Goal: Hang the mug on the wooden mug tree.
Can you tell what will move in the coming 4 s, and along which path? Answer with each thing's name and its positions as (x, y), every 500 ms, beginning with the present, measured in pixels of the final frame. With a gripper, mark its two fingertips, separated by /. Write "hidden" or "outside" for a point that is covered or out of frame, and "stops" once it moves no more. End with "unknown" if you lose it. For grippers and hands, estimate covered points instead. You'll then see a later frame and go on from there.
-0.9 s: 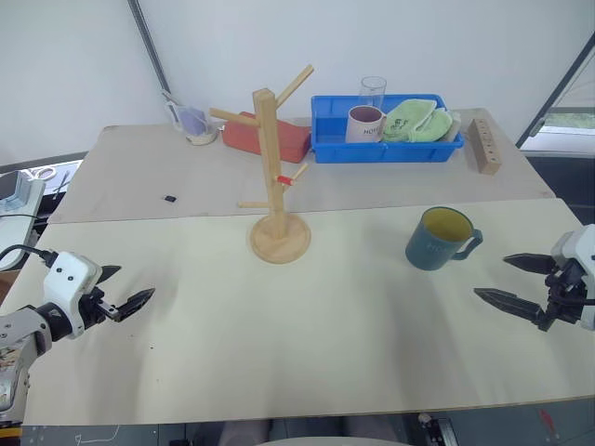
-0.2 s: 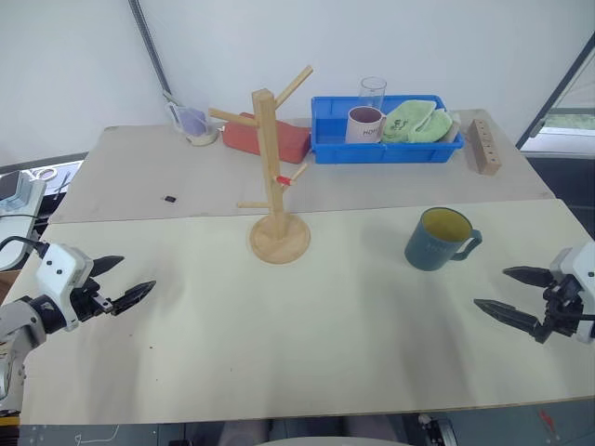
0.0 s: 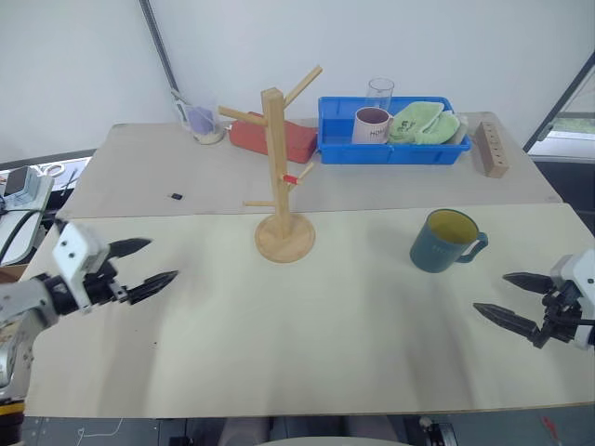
teal mug with yellow interior: (440, 239) (440, 239) (440, 239) (440, 239) (436, 237) (395, 238) (329, 218) (294, 211) (289, 209)
left gripper: (152, 241)/(179, 271) (296, 243)/(300, 295) (358, 248)/(355, 304) (364, 248)/(361, 303) (362, 244)/(360, 299) (318, 231)/(325, 281) (232, 217)/(253, 255) (223, 199)/(250, 237) (233, 185)/(260, 224)
right gripper: (472, 304)/(502, 277) (459, 276)/(502, 269) (456, 261)/(500, 260) (453, 251)/(494, 250) (454, 246)/(471, 246) (417, 226)/(420, 221) (336, 186)/(336, 180) (292, 175)/(292, 170) (287, 182)/(285, 156)

